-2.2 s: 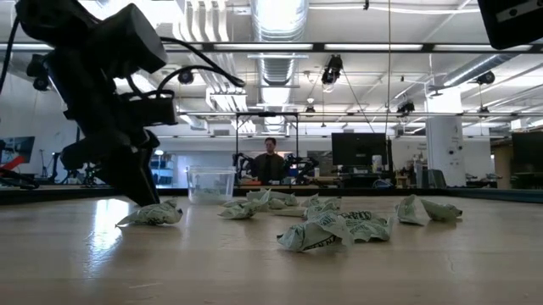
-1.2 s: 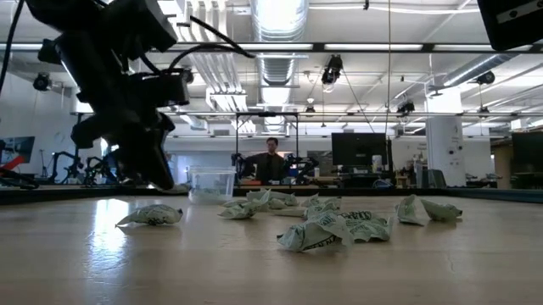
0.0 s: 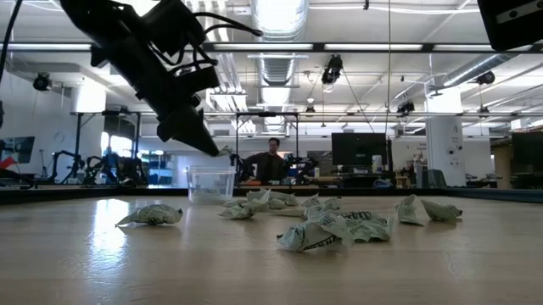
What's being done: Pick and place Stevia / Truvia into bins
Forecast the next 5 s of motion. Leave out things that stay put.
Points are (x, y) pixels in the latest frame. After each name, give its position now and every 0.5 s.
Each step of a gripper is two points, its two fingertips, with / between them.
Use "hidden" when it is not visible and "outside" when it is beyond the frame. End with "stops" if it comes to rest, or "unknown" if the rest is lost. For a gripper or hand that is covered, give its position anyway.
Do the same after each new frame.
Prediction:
crumpled green sweetener packet: (216, 152) (209, 191) stops
crumpled green sweetener packet: (440, 211) (440, 211) (440, 211) (440, 211) (440, 211) (440, 211) (441, 210) (442, 208) (459, 177) (503, 108) (538, 53)
robot's right gripper: outside outside (471, 76)/(462, 77) (439, 129)/(426, 131) (445, 152)/(425, 153) (438, 181)/(419, 181) (446, 206)/(426, 204) (445, 212)/(432, 211) (441, 209)/(441, 209) (447, 157)/(447, 157) outside

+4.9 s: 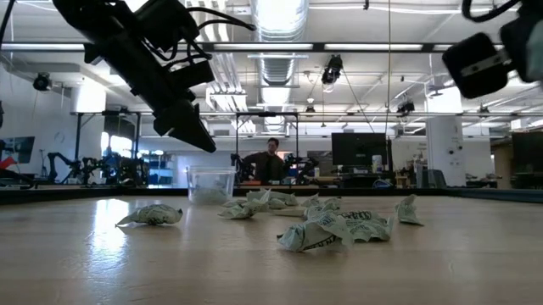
crumpled green sweetener packet: (153, 215) (153, 215) (153, 215) (153, 215) (153, 215) (153, 215) (153, 215) (153, 215) (153, 215) (153, 215) (179, 187)
robot's left gripper: (212, 146)/(213, 150) (212, 146)/(213, 150) (211, 147)/(212, 151) (211, 148)/(212, 152) (213, 150)/(213, 153) (205, 151)/(201, 151) (180, 135)/(166, 132) (174, 186)/(154, 188) (166, 203)/(146, 207) (157, 211)/(146, 213) (172, 190)/(172, 190)
robot's right gripper: outside outside outside outside outside outside outside outside/(540, 46) stops

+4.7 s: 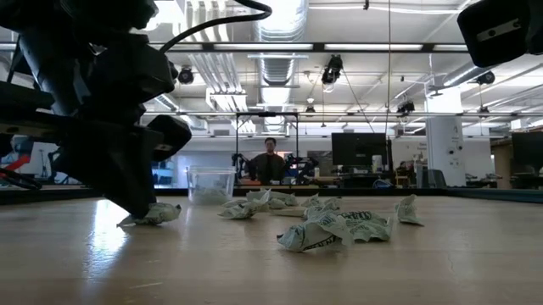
crumpled green sweetener packet: (153, 214) (194, 168) (220, 132) (220, 145) (218, 146) (212, 150) (210, 181) (210, 189) stops
robot's left gripper: (150, 214)/(148, 214) (198, 163)/(197, 163) (221, 125)/(221, 125) (216, 145)/(216, 145) (215, 146)/(215, 146) (211, 148)/(211, 148) (206, 149)/(206, 153) (209, 144)/(209, 150) stops
robot's right gripper: outside/(541, 48) outside/(541, 48) outside/(541, 48) outside/(541, 49) outside/(541, 54) outside/(541, 57) outside/(541, 58) (451, 79)/(442, 81) (409, 155)/(401, 155) (425, 191)/(403, 190) (409, 202)/(395, 200)

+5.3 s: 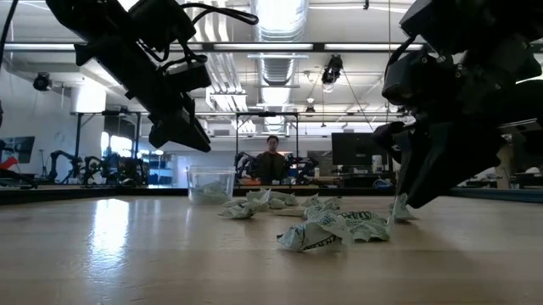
crumpled green sweetener packet: (402, 209) (399, 211) (399, 212) (400, 213) (400, 213) (395, 212) (392, 209) (436, 131) (472, 68) hidden hidden
robot's right gripper: (409, 205)/(401, 204) (402, 198)/(392, 197) (408, 200)/(389, 198) (404, 196)/(386, 195) (402, 194)/(383, 193) (397, 222)/(377, 218) (393, 220)/(388, 219) (398, 191)/(395, 191) outside/(535, 44) outside outside

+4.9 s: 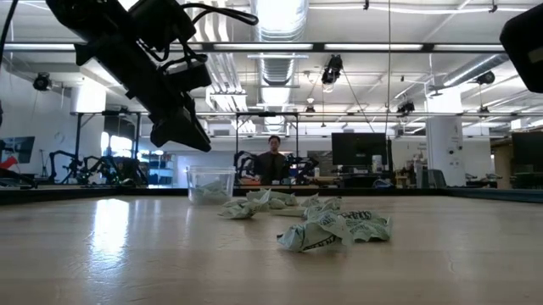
crumpled green sweetener packet: (243, 209) (243, 209) (243, 209) (243, 209) (243, 209) (244, 209) (245, 211) (247, 192) (250, 158) (253, 125) (234, 137)
robot's left gripper: (208, 143)/(208, 148) (208, 143)/(208, 148) (224, 129)/(223, 133) (225, 115)/(219, 114) (248, 148)/(239, 150) (273, 205)/(264, 211) (263, 213)/(249, 222) (255, 218)/(244, 224) (258, 202)/(258, 202) (263, 125)/(263, 126) (224, 143)/(224, 144)
robot's right gripper: outside outside outside (530, 50)/(509, 53) (529, 51)/(510, 54) (529, 58)/(511, 61) (529, 61)/(512, 64) (529, 62)/(512, 64) (529, 62)/(512, 64) (529, 69)/(512, 71) (520, 70)/(504, 71)

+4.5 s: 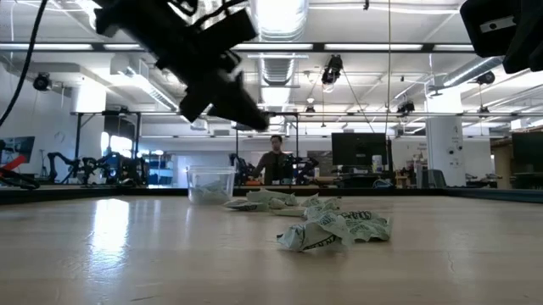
crumpled green sweetener packet: (253, 125) (234, 137) (215, 149) (210, 167) (212, 181) stops
crumpled green sweetener packet: (322, 203) (322, 203) (322, 203) (322, 203) (322, 203) (322, 203) (322, 203) (323, 203) (323, 203) (354, 167) (393, 122)
robot's left gripper: (263, 125)/(263, 126) (224, 143)/(224, 144) (219, 151)/(219, 152) (218, 148)/(219, 155) (224, 135)/(226, 142) stops
robot's right gripper: (529, 69)/(512, 71) (520, 70)/(504, 71) (519, 72)/(503, 73) (517, 72)/(501, 73) (388, 108)/(385, 107) (352, 133)/(348, 134) (336, 164)/(330, 165) (333, 203)/(328, 201) (337, 206)/(334, 204) (336, 205)/(336, 204) (357, 161)/(357, 161)

